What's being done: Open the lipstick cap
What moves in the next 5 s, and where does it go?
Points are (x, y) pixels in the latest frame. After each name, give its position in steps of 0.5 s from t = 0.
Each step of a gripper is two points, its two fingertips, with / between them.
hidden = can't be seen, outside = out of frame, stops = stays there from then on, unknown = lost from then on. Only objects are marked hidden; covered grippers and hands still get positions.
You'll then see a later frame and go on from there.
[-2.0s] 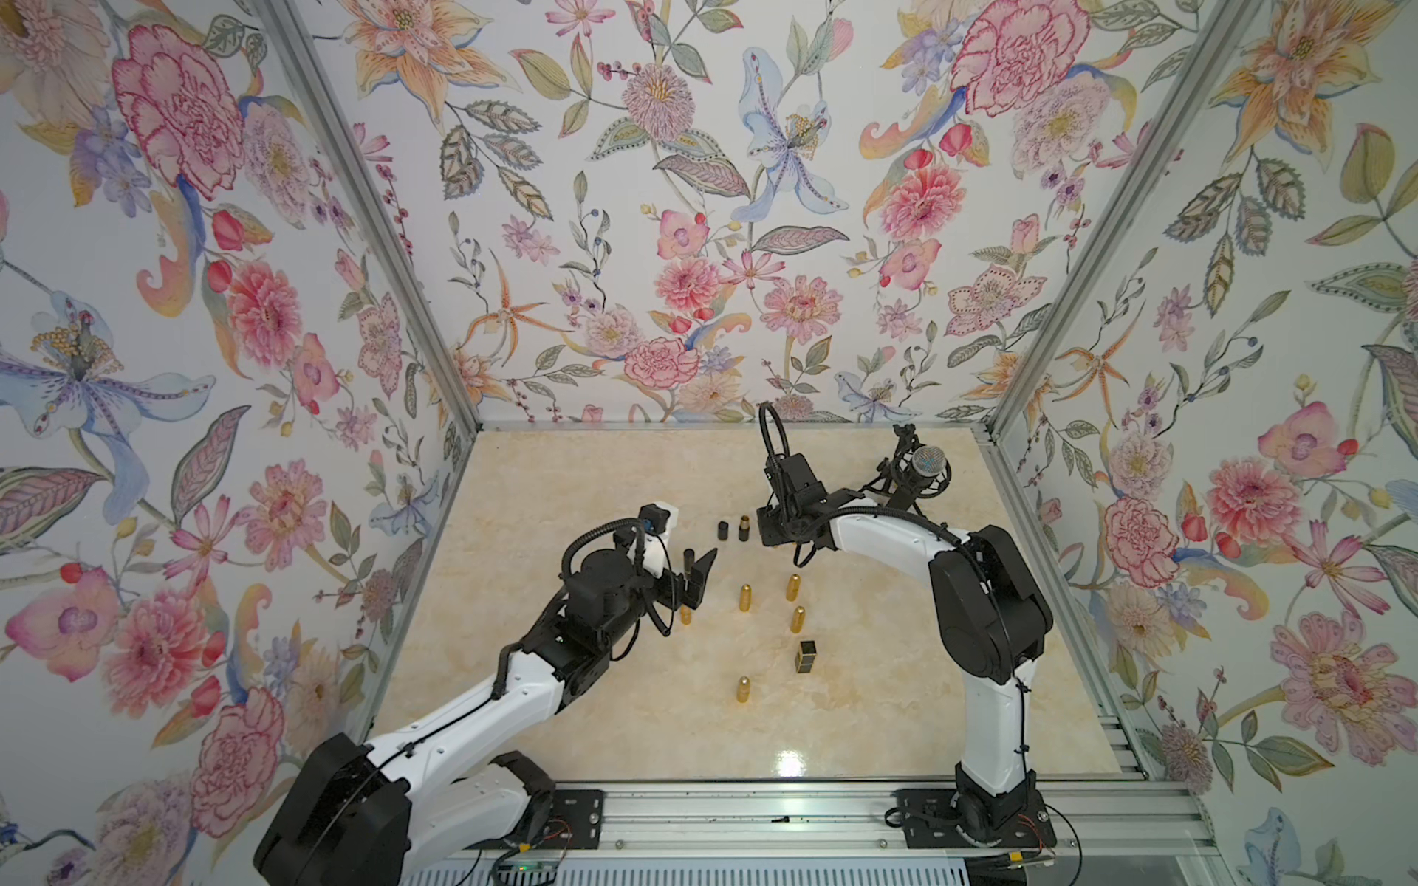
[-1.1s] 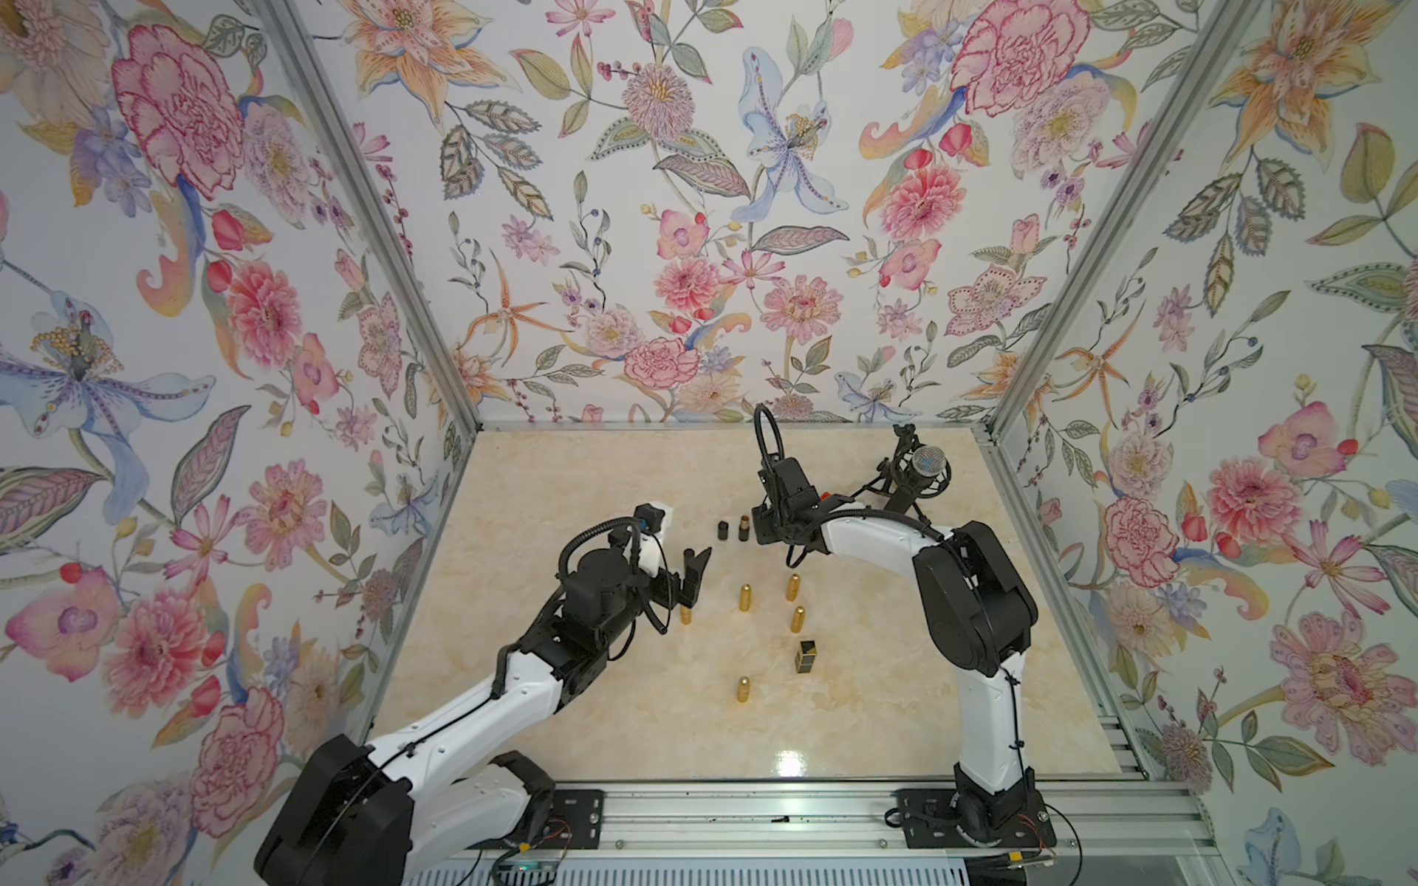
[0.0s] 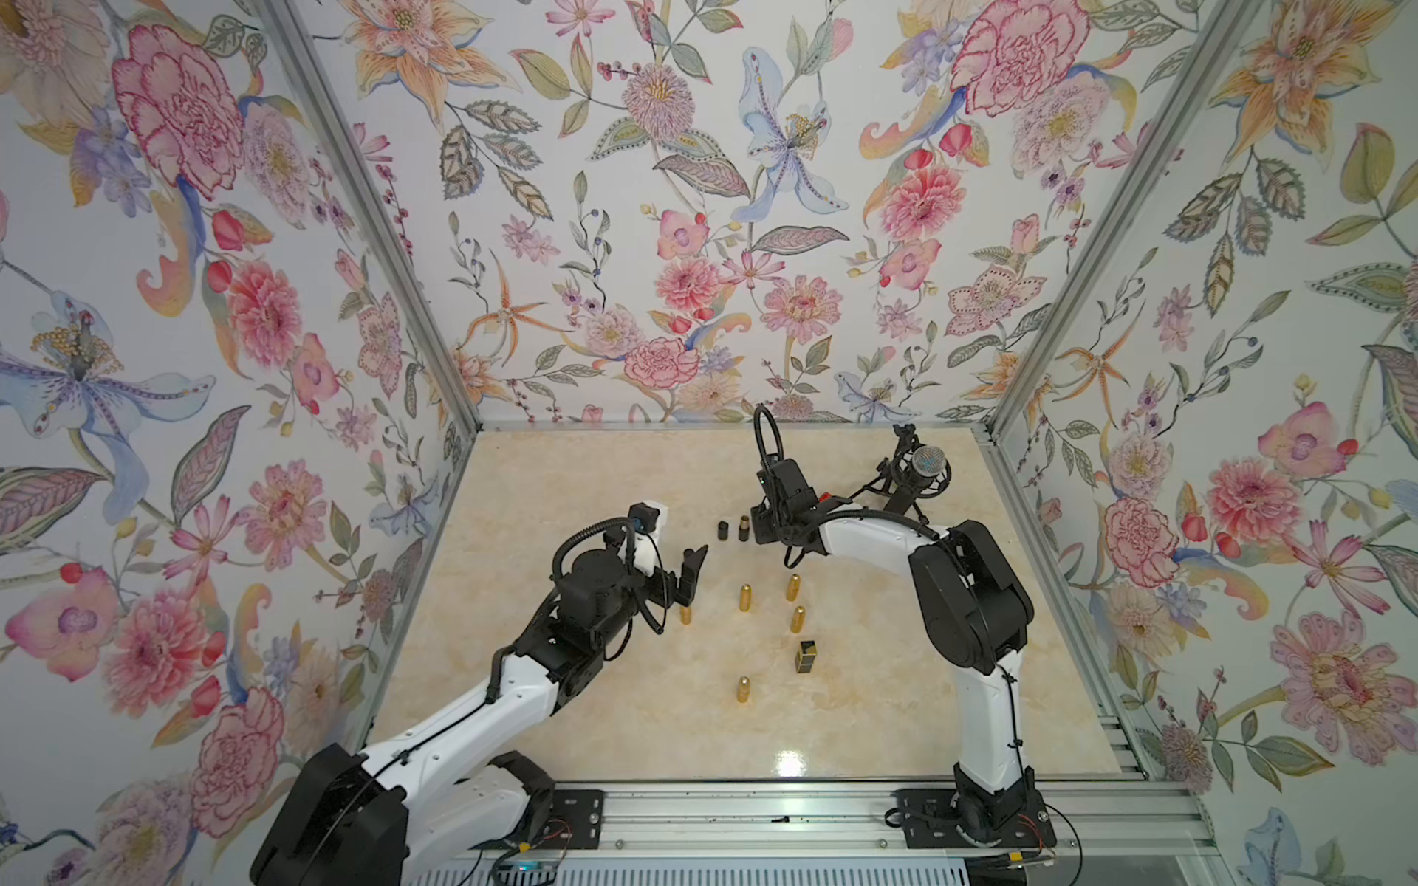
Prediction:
black lipstick cap: (689, 556) (689, 556) (689, 556) hidden hidden hidden hidden hidden (720, 540) (723, 548) (724, 552)
black lipstick base with gold tube: hidden hidden (689, 565) hidden hidden hidden hidden hidden (718, 547) (719, 556) (720, 560)
left gripper: (685, 549)/(707, 545) (683, 549)/(707, 545) (676, 552)/(697, 544) (655, 560)/(673, 551) (645, 566)/(660, 558) (645, 567)/(660, 558) (641, 565)/(657, 556) (640, 565)/(656, 554) (661, 568)/(687, 567) (696, 560)/(725, 577) (713, 550)/(737, 573)
right gripper: (762, 534)/(780, 534) (761, 534)/(782, 534) (749, 530)/(772, 530) (708, 552)/(730, 552) (681, 568)/(703, 568) (682, 565)/(699, 565) (682, 563)/(696, 563) (686, 561)/(699, 561) (706, 544)/(718, 547) (720, 542)/(730, 546) (722, 545)/(731, 549)

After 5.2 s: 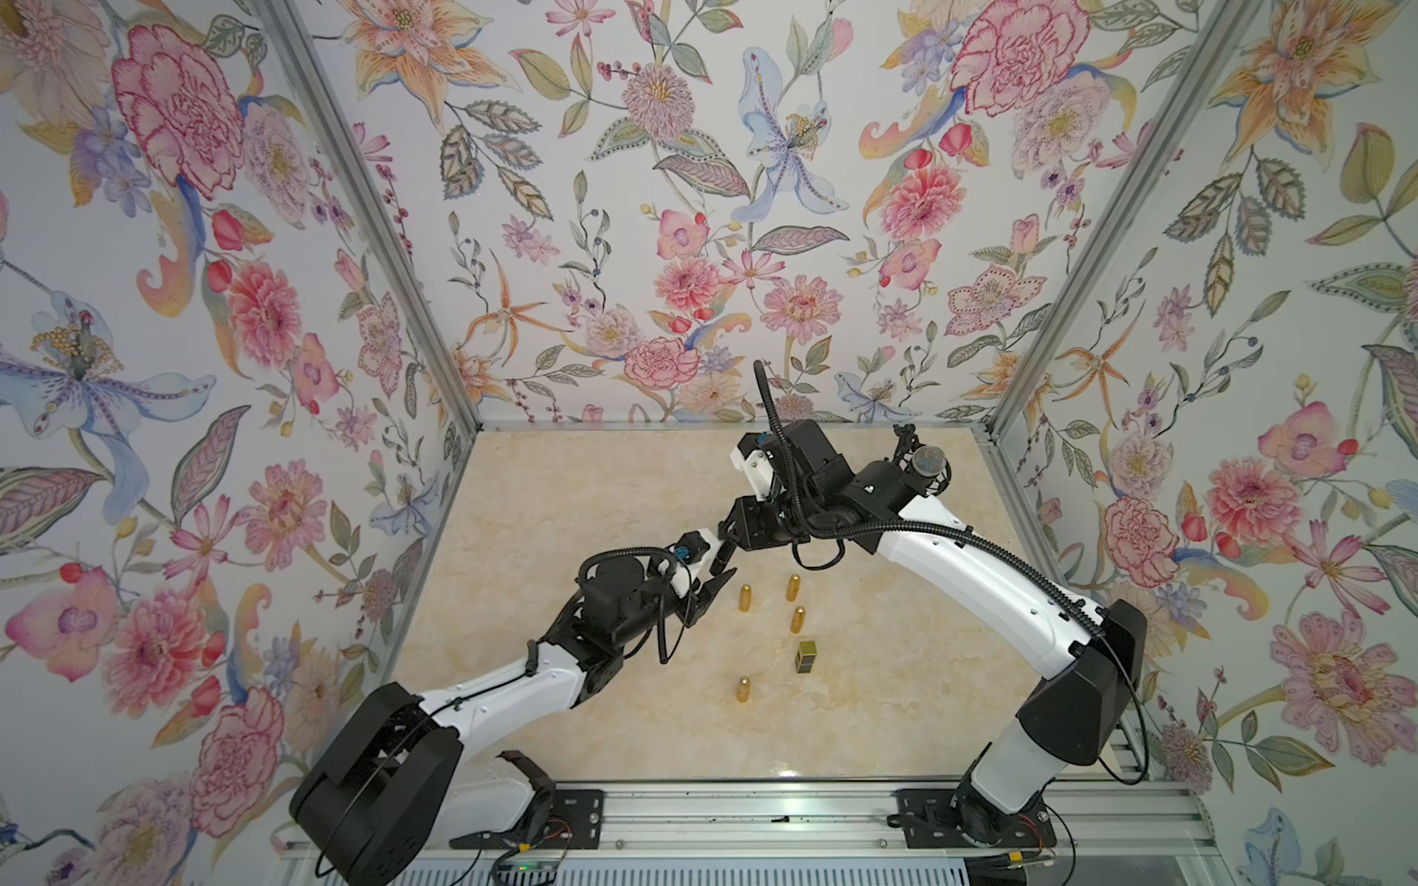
black lipstick base with gold tube: (720, 560) (720, 560) (718, 560) (714, 560) (703, 560) (681, 558) (660, 556) (654, 555) stops
left gripper: (716, 547)/(738, 569) (716, 558)/(727, 567) (716, 558)/(727, 565) (711, 557)/(724, 565) (700, 557)/(713, 566) (677, 561)/(690, 567) (654, 565)/(667, 569) (646, 564)/(661, 567) stops
right gripper: (722, 545)/(731, 549) (722, 545)/(731, 549) (718, 543)/(729, 549) (718, 541)/(728, 548) (714, 541)/(723, 547) (705, 543)/(715, 547) (696, 545)/(707, 547) stops

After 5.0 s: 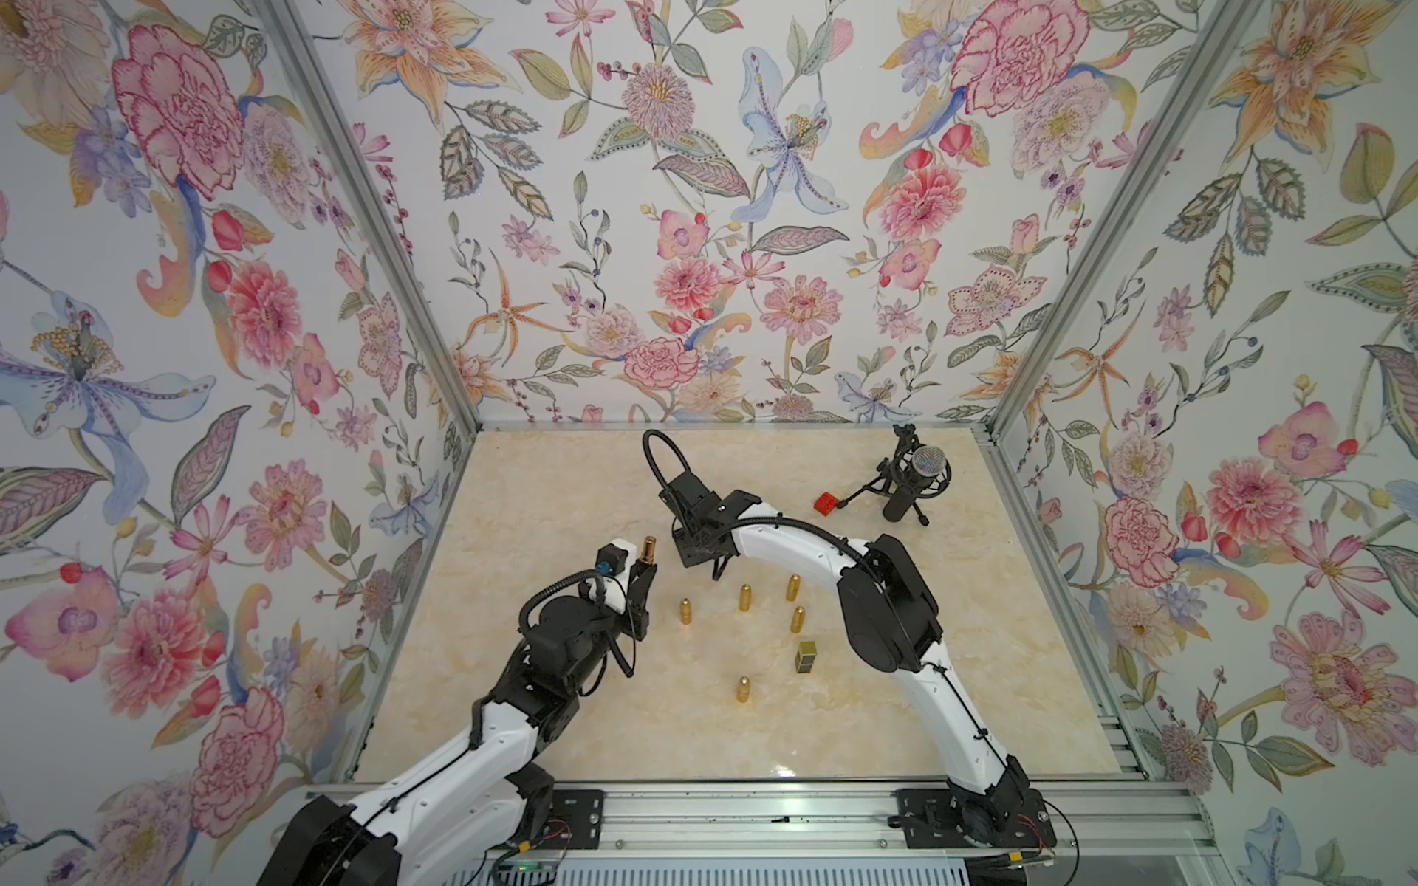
left gripper: (638, 563)/(656, 565) (638, 561)/(656, 563) (645, 555)/(663, 559) (650, 554)/(667, 559) (654, 554)/(669, 560) (650, 552)/(674, 563) (637, 553)/(677, 566) (615, 565)/(657, 567) (600, 574)/(638, 569) stops
right gripper: (689, 549)/(709, 549) (695, 536)/(715, 544) (669, 541)/(684, 555) (658, 541)/(671, 555) (651, 538)/(665, 552) (654, 540)/(665, 549) stops

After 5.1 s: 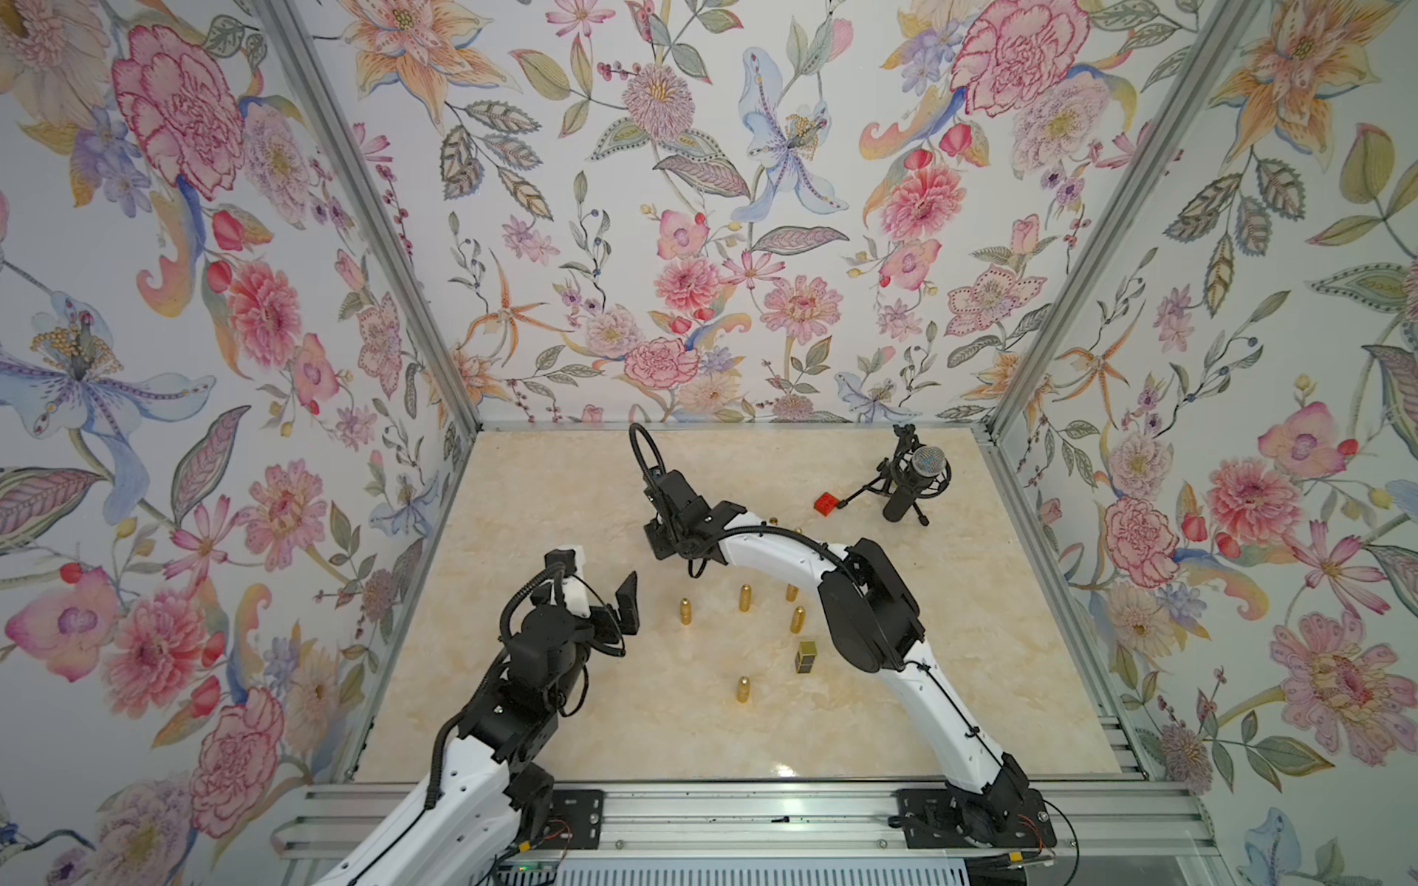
gold lipstick cap: (685, 607) (685, 607) (685, 607) (685, 607) hidden hidden hidden hidden hidden (702, 575) (715, 578)
gold lipstick base: (685, 614) (685, 614) (685, 614) (685, 614) hidden hidden hidden hidden hidden (699, 580) (710, 585)
left gripper: (598, 576)/(636, 571) (598, 576)/(636, 571) (599, 575)/(636, 573) (600, 572)/(638, 570) (600, 576)/(638, 574) (600, 577)/(638, 575) (600, 578)/(638, 575) (600, 578)/(638, 576) (608, 575)/(645, 575) (647, 579)/(679, 590) (693, 584)/(718, 607)
right gripper: (660, 547)/(674, 547) (658, 547)/(678, 547) (664, 544)/(686, 547) (671, 592)/(694, 596) (672, 612)/(693, 614) (673, 614)/(692, 615) (675, 617)/(690, 617) (676, 618)/(689, 618) (682, 598)/(694, 601) (700, 568)/(710, 576) (713, 569)/(722, 578)

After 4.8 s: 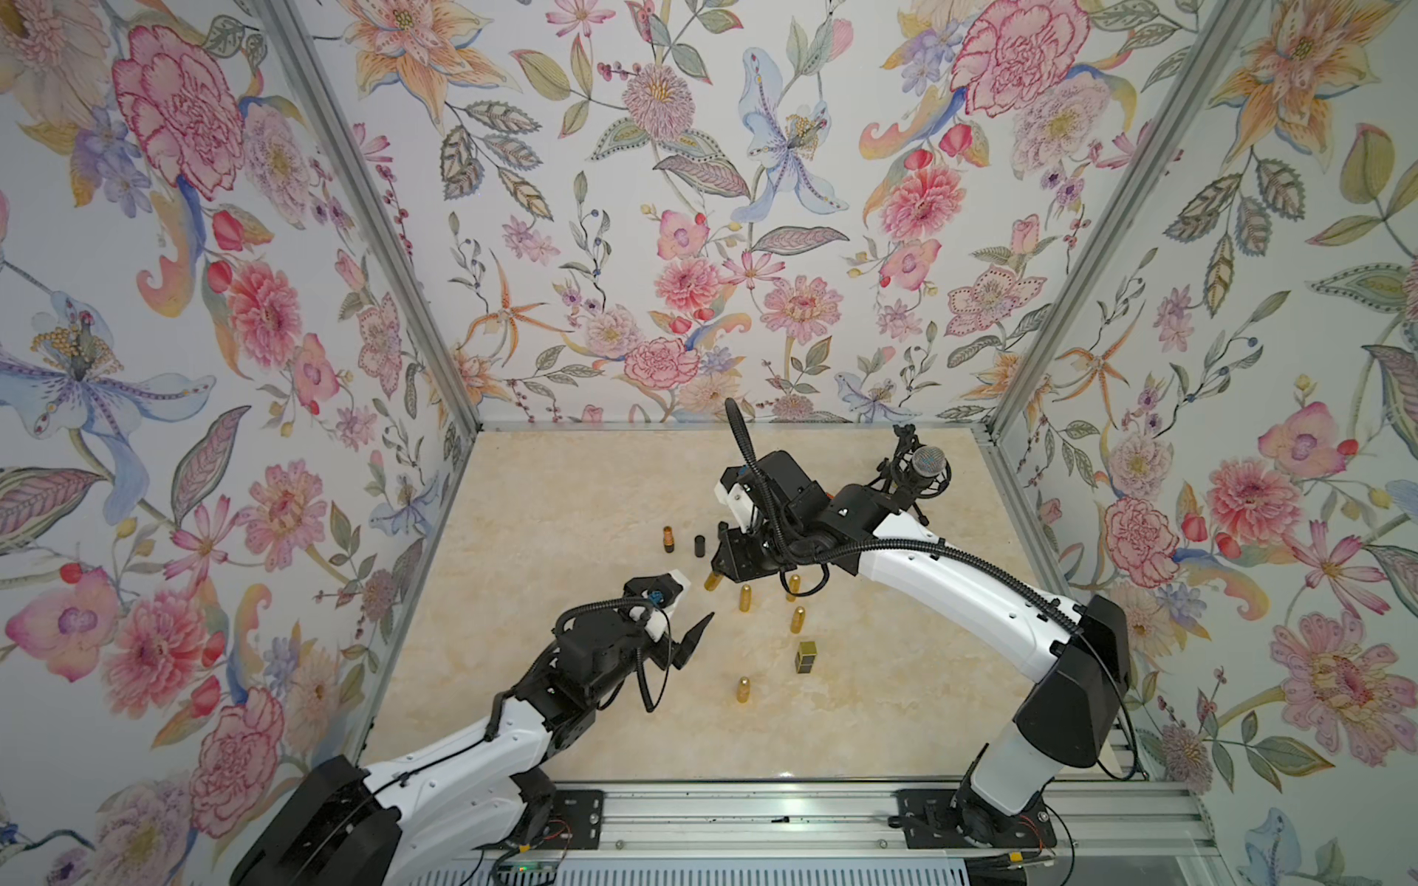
gold lipstick cap: (716, 576) (713, 580) (713, 580) (716, 580) (716, 576) (718, 563) (727, 536) hidden hidden hidden hidden
gold lipstick base: (711, 583) (709, 589) (709, 589) (711, 589) (710, 588) (703, 586) (684, 589) (669, 588) (654, 587) stops
left gripper: (687, 589)/(713, 614) (702, 576)/(724, 598) (707, 587)/(720, 596) (707, 585)/(720, 594) (705, 585)/(719, 594) (696, 587)/(709, 595) (675, 593)/(691, 600) (660, 592)/(677, 598) (645, 591)/(662, 596) stops
right gripper: (713, 567)/(722, 576) (711, 571)/(722, 580) (711, 571)/(722, 580) (713, 571)/(722, 580) (713, 569)/(722, 578) (713, 555)/(724, 563) (717, 536)/(728, 544) (701, 559)/(713, 563) (685, 583)/(698, 583) stops

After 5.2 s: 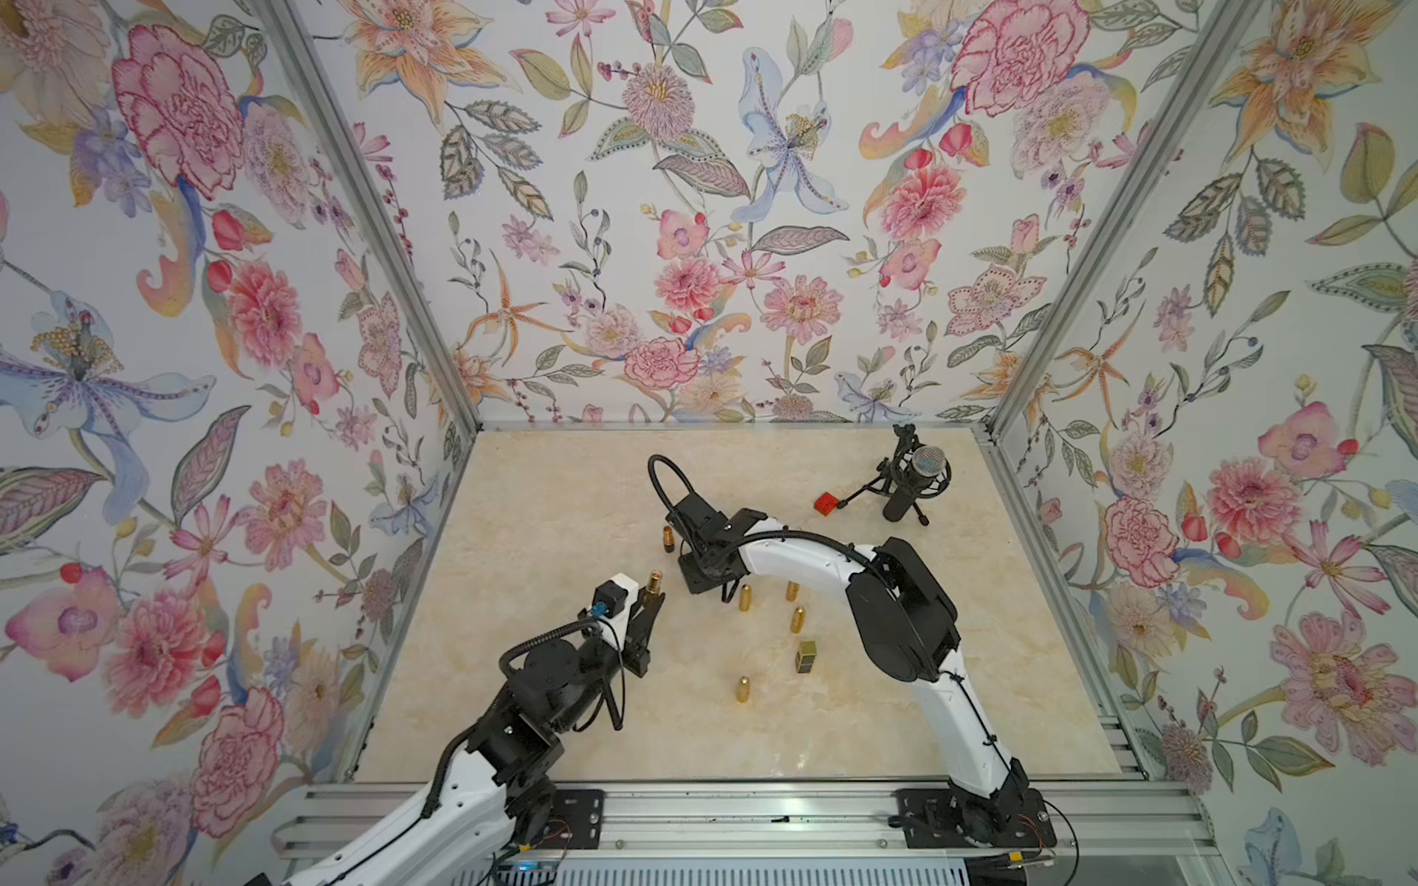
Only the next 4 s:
gold lipstick base: (654, 587) (651, 583) (660, 571) (663, 573) (665, 574) (665, 574) (667, 558) hidden hidden
right gripper: (696, 580)/(711, 580) (707, 556)/(724, 567) (667, 565)/(676, 585) (661, 563)/(673, 577) (659, 563)/(671, 573) (660, 563)/(671, 571) (662, 545)/(674, 552) (662, 572)/(676, 574) (662, 578)/(676, 578)

